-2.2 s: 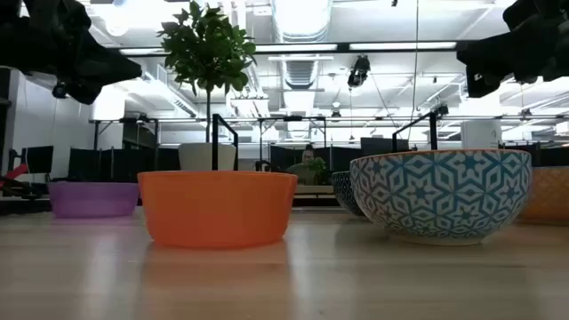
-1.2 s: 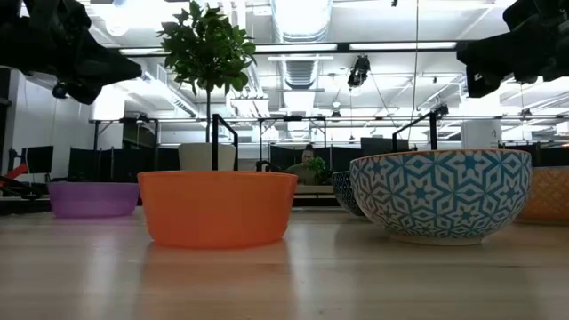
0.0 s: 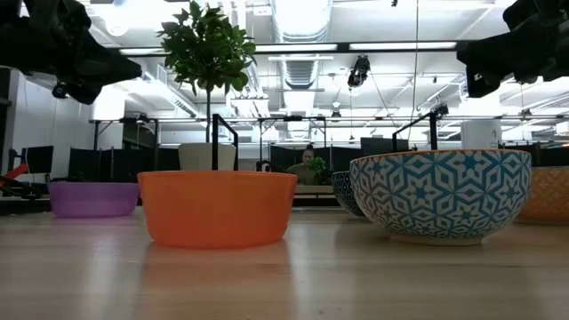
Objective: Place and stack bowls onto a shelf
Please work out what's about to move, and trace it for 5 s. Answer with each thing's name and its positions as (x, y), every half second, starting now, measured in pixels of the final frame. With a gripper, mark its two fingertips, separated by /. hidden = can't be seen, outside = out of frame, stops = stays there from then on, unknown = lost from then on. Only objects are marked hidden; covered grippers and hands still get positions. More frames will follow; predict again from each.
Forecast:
robot's left gripper: (141, 74)/(140, 71) (141, 74)/(140, 71) (141, 74)/(140, 71) (143, 61)/(142, 58) (143, 34)/(142, 30) (146, 17)/(145, 12) (176, 19)/(176, 14) (211, 54)/(212, 53) (238, 123)/(236, 128) (227, 186)/(220, 192) (224, 192)/(222, 194)
robot's right gripper: (464, 65)/(457, 70) (464, 65)/(457, 70) (464, 65)/(457, 70) (460, 65)/(455, 72) (429, 59)/(426, 65) (395, 59)/(394, 64) (393, 66)/(392, 71) (394, 70)/(393, 75) stops

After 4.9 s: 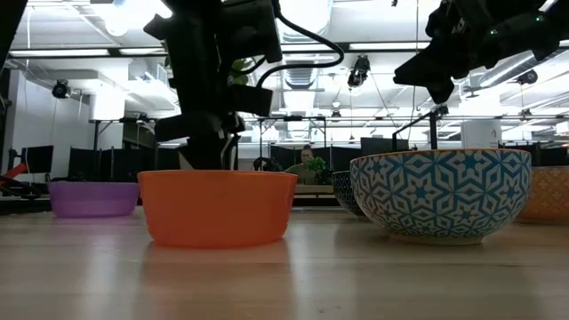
green plastic bowl: hidden hidden (274, 148) (263, 159) (261, 172) stops
robot's left gripper: (225, 191)/(221, 195) (237, 172)/(237, 172) (270, 141)/(270, 141) (264, 153)/(264, 153) (266, 166)/(266, 166) (278, 141)/(279, 143) (271, 63)/(270, 62) (224, 2)/outside outside (202, 9)/(202, 6) (202, 9)/(202, 6)
robot's right gripper: (395, 74)/(394, 78) (395, 74)/(394, 78) (395, 74)/(394, 79) (395, 74)/(394, 78) (395, 74)/(394, 78) (396, 75)/(394, 80) (394, 62)/(393, 68) (360, 67)/(360, 74) (364, 103)/(366, 109) (353, 121)/(358, 128) (319, 115)/(324, 123)

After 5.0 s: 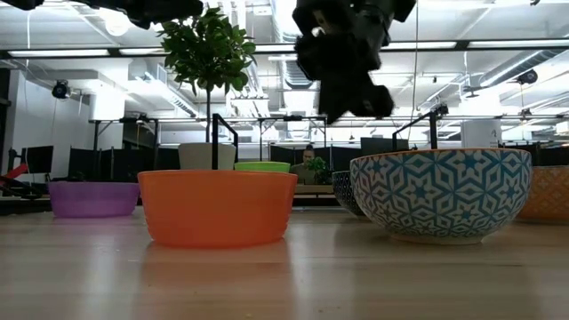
dark blue patterned bowl: (376, 194) (376, 194) (376, 194) (377, 194) (381, 194) (384, 193) (369, 166) (349, 132) (350, 147) (352, 161) (352, 168)
robot's right gripper: (319, 115)/(324, 123) (339, 131)/(345, 138) (333, 159)/(334, 160) (356, 178)/(357, 179) (355, 158)/(355, 159) (353, 177)/(366, 179) (355, 191)/(355, 191) (334, 134)/(334, 134) (344, 161)/(345, 161) (341, 165)/(341, 165) (340, 171)/(342, 171)

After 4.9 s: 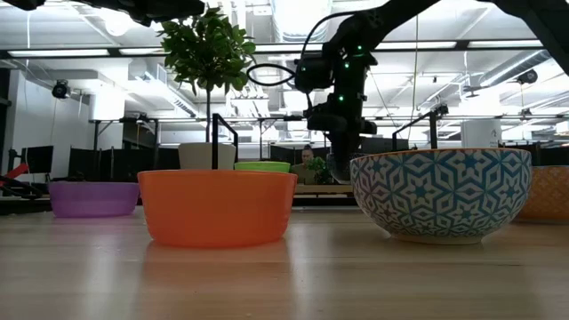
purple plastic bowl: (94, 199) (94, 199) (94, 199) (94, 199) (94, 199) (94, 199) (94, 199) (116, 199) (137, 199) (144, 201) (144, 201)
robot's left gripper: (203, 9)/(203, 7) (203, 9)/(203, 7) (203, 7)/(204, 4) (203, 36)/(204, 29) (119, 119)/(124, 118) (107, 151)/(114, 156) (109, 191)/(116, 196) (109, 199)/(110, 199) (162, 127)/(162, 127) (171, 119)/(170, 118) (146, 159)/(133, 157)
robot's right gripper: (342, 171)/(342, 171) (337, 170)/(342, 170) (330, 115)/(334, 116) (349, 51)/(349, 59) (383, 37)/(377, 48) (383, 44)/(377, 53) (384, 47)/(378, 56) (384, 48)/(378, 57) (391, 61)/(384, 70) stops

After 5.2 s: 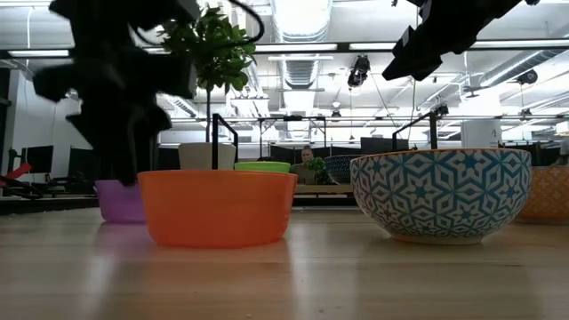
purple plastic bowl: (144, 201) (155, 184) (183, 153) (257, 104) (266, 126) (261, 143) (261, 148) (262, 152) (262, 155) (262, 156) (262, 169)
robot's left gripper: (147, 185)/(135, 185) (138, 209)/(136, 209) (184, 143)/(184, 143) (267, 92)/(267, 92) (273, 136)/(273, 136) (268, 147)/(268, 147) (269, 146)/(270, 147) (269, 144)/(272, 147) (271, 127)/(272, 128) (270, 137)/(270, 137) (277, 137)/(277, 137)
robot's right gripper: (393, 68)/(386, 75) (393, 68)/(386, 75) (393, 68)/(386, 75) (400, 73)/(392, 80) (406, 78)/(398, 85) stops

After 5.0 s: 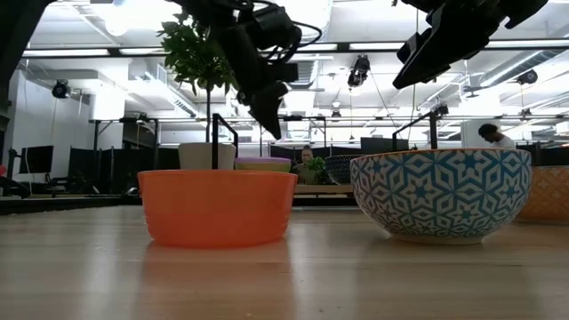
orange patterned ceramic bowl: (549, 195) (549, 195) (549, 195) (549, 195) (549, 195) (549, 195) (548, 194) (547, 194) (532, 180) (451, 149) (371, 118)
robot's left gripper: (277, 137)/(277, 137) (271, 147)/(271, 147) (282, 109)/(282, 109) (278, 35)/(278, 35) (229, 33)/(229, 33) (224, 47)/(224, 47) stops
robot's right gripper: (406, 78)/(397, 84) (405, 78)/(397, 84) (404, 77)/(398, 85) (389, 42)/(388, 56) (450, 109)/(456, 114) (481, 142)/(489, 142) (500, 159)/(510, 159) (506, 193)/(521, 188) (499, 190)/(500, 190) (370, 102)/(370, 102) (344, 106)/(344, 106)

